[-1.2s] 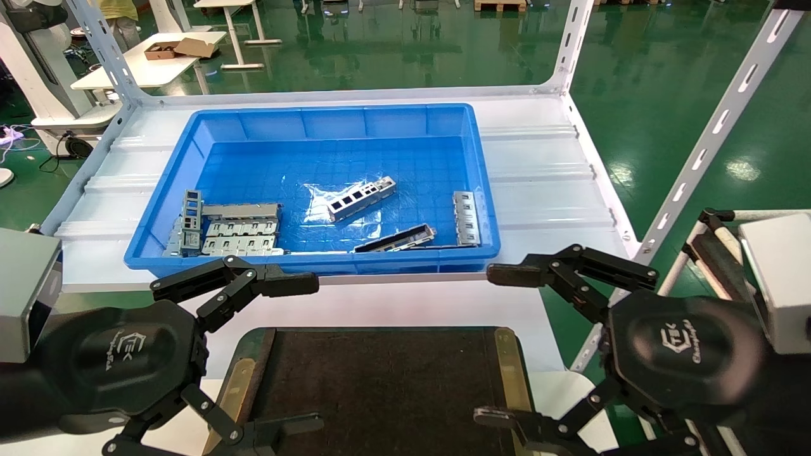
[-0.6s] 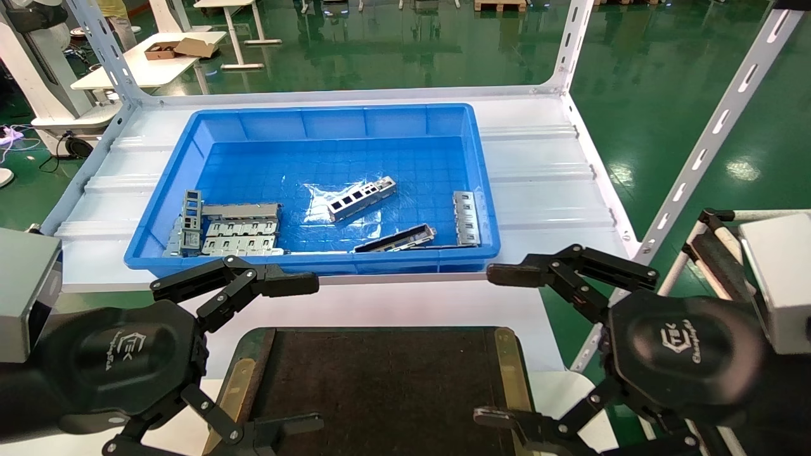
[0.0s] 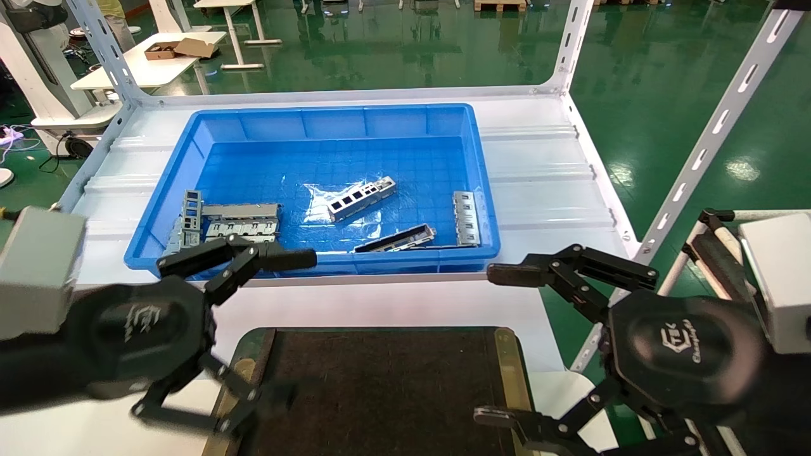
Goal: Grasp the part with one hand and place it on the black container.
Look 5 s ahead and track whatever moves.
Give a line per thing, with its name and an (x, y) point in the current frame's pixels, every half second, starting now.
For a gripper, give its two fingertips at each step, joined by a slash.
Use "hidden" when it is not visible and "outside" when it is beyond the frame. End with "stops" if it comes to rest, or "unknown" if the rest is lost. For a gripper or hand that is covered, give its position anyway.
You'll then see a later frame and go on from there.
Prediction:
perforated silver metal bracket: (361, 199) (361, 199) (361, 199) (361, 199) (361, 199) (361, 199) (361, 199) (371, 194) (386, 170) (409, 196) (432, 307)
robot's left gripper: (321, 357)/(310, 263) (356, 255)/(331, 191) (386, 193)/(355, 149) (398, 176)/(365, 143) (391, 193)/(358, 164) (381, 204)/(349, 179) (374, 209)/(351, 191) (370, 202)/(360, 194) (383, 175)/(376, 167) (411, 177)/(405, 167) (433, 307)/(428, 293)
robot's right gripper: (529, 403)/(530, 293) (529, 403)/(530, 293) (529, 403)/(530, 293) (529, 403)/(530, 293) (529, 403)/(530, 293) (525, 398)/(527, 295) (515, 379)/(517, 307) (507, 355)/(508, 326) (506, 343)/(506, 337) stops

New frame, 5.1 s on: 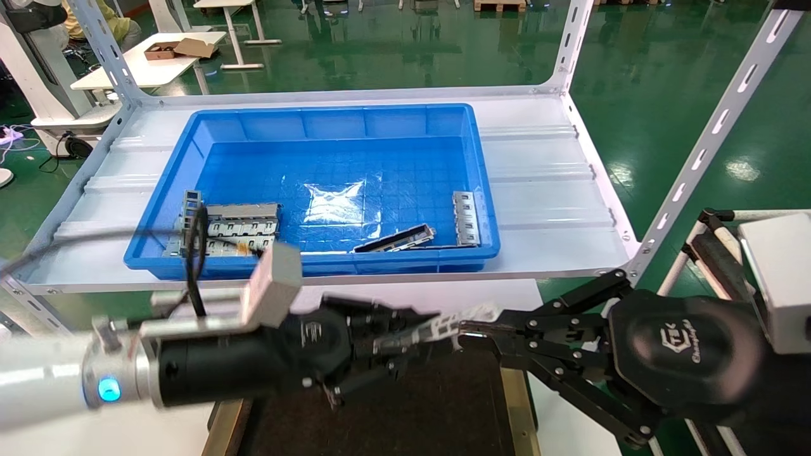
perforated silver metal bracket: (437, 329) (408, 377) (393, 362) (382, 361) (374, 364) (371, 372) (373, 377) stops
robot's left gripper: (430, 328)/(424, 315) (405, 376)/(397, 369) (395, 365)/(386, 364) (383, 358)/(375, 360) (376, 365)/(368, 368) (372, 371)/(364, 374) (373, 369)/(363, 373) (382, 360)/(360, 366) (403, 374)/(368, 370) (425, 396)/(388, 368) (420, 428)/(391, 373)
robot's right gripper: (506, 343)/(506, 337) (506, 343)/(506, 337) (506, 343)/(506, 337) (506, 343)/(506, 337) (506, 343)/(506, 337) (506, 343)/(506, 337) (506, 346)/(507, 334) (509, 365)/(511, 318) (520, 390)/(522, 300) (528, 402)/(529, 293) (529, 403)/(530, 293)

